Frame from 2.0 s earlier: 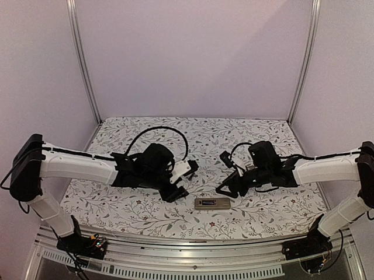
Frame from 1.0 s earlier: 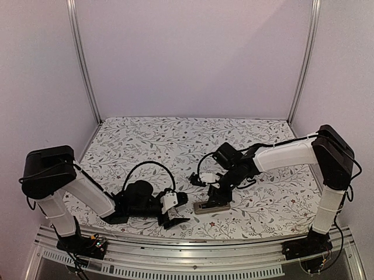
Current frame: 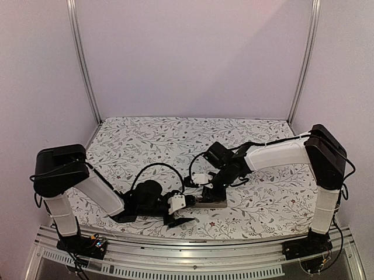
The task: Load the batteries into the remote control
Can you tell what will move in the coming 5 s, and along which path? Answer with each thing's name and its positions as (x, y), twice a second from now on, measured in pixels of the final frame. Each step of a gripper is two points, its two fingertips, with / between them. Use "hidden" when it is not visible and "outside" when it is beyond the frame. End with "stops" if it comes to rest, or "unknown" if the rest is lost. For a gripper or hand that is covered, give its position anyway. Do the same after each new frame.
small purple battery: (192, 176) (192, 176) (192, 176) (192, 176) hidden hidden hidden (175, 181) (176, 184) hidden hidden
robot's left gripper: (191, 200)/(194, 220) (190, 201)/(193, 220) (189, 199)/(192, 218) (190, 160)/(203, 170) (184, 174)/(194, 180) (186, 178)/(187, 178) (171, 176)/(172, 176) (173, 183)/(174, 184) (174, 185)/(175, 186) (175, 185)/(176, 186) (187, 195)/(187, 196)
robot's right gripper: (203, 203)/(203, 197) (203, 206)/(203, 196) (202, 202)/(202, 192) (215, 168)/(220, 160) (221, 174)/(227, 166) (221, 172)/(228, 164) (204, 194)/(207, 186) (202, 209)/(204, 201) (203, 210)/(204, 203) (202, 195)/(204, 186) (207, 194)/(210, 185)

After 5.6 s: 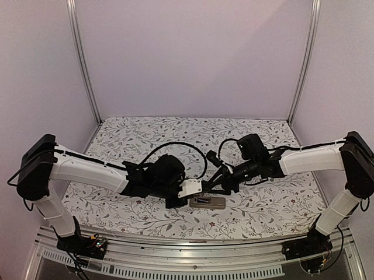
small purple battery: hidden hidden hidden hidden hidden (200, 185) (200, 176) (200, 173) (202, 172) (199, 183) (197, 196)
robot's left gripper: (192, 196)/(192, 197) (196, 189)/(196, 190) (197, 188)/(197, 189) (198, 188)/(198, 189) (198, 189)/(198, 191) (181, 172)/(186, 191) (192, 165)/(196, 179) (198, 171)/(199, 178) (198, 173)/(199, 176) (194, 177)/(194, 179) (196, 192)/(196, 194)
robot's right gripper: (208, 190)/(210, 183) (202, 191)/(203, 186) (202, 191)/(202, 187) (203, 191)/(203, 188) (202, 190)/(203, 189) (205, 180)/(205, 179) (205, 176)/(205, 175) (205, 175)/(205, 174) (205, 175)/(205, 173) (215, 163)/(219, 157) (220, 173)/(228, 171)

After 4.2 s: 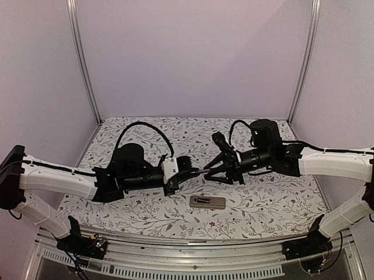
small purple battery: (203, 171) (196, 192) (197, 198) (199, 200) (203, 201) (203, 201) hidden hidden hidden hidden (203, 201)
robot's left gripper: (198, 171)/(198, 173) (193, 191)/(193, 192) (194, 196)/(194, 198) (194, 199)/(194, 201) (199, 200)/(199, 202) (196, 200)/(196, 201) (193, 199)/(193, 201) (199, 200)/(199, 201) stops
robot's right gripper: (205, 177)/(205, 170) (219, 171)/(226, 168) (220, 175)/(227, 172) (220, 177)/(226, 174) (219, 182)/(226, 179) (222, 184)/(229, 181) (216, 187)/(221, 184) (210, 193)/(215, 190) (207, 199)/(211, 195) (204, 199)/(207, 195) (211, 189)/(214, 183)

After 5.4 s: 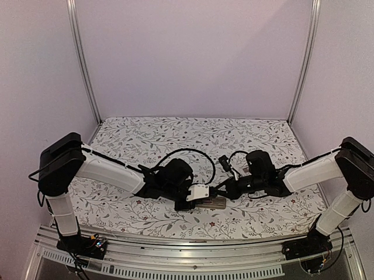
robot's right gripper: (213, 191)/(214, 190) (207, 198)/(207, 198) (204, 199)/(204, 199) (205, 196)/(206, 196) (206, 175)/(212, 169) (206, 199)/(208, 190) (205, 203)/(206, 195) (204, 202)/(204, 195) stops

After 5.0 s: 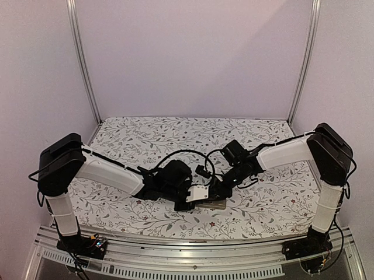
robot's left gripper: (200, 201)/(200, 202) (200, 201)/(200, 202) (200, 201)/(200, 202) (199, 202)/(199, 203) (199, 202)/(199, 203) (199, 201)/(199, 202) (199, 201)/(200, 202) (199, 199)/(199, 204) (197, 198)/(198, 204) (193, 195)/(193, 205) (189, 192)/(192, 199)
robot's right gripper: (206, 200)/(207, 196) (205, 199)/(206, 196) (207, 188)/(210, 186) (209, 191)/(211, 190) (209, 195)/(211, 196) (210, 199)/(212, 199) (209, 200)/(210, 200) stops

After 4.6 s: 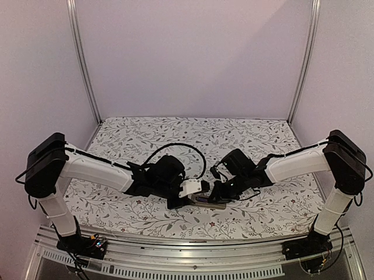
robot's left gripper: (192, 193)/(193, 204) (189, 193)/(192, 200) (194, 197)/(196, 201) (196, 197)/(198, 201) (198, 199)/(199, 201) (198, 199)/(200, 202) (198, 199)/(200, 203) (187, 183)/(194, 195) (163, 171)/(178, 183) stops
robot's right gripper: (209, 201)/(209, 201) (209, 202)/(210, 202) (209, 201)/(210, 201) (209, 201)/(210, 201) (210, 201)/(210, 201) (212, 201)/(214, 201) (210, 198)/(213, 198) (203, 191)/(209, 186) (199, 202)/(197, 189) (201, 204)/(199, 196) (202, 203)/(201, 199)

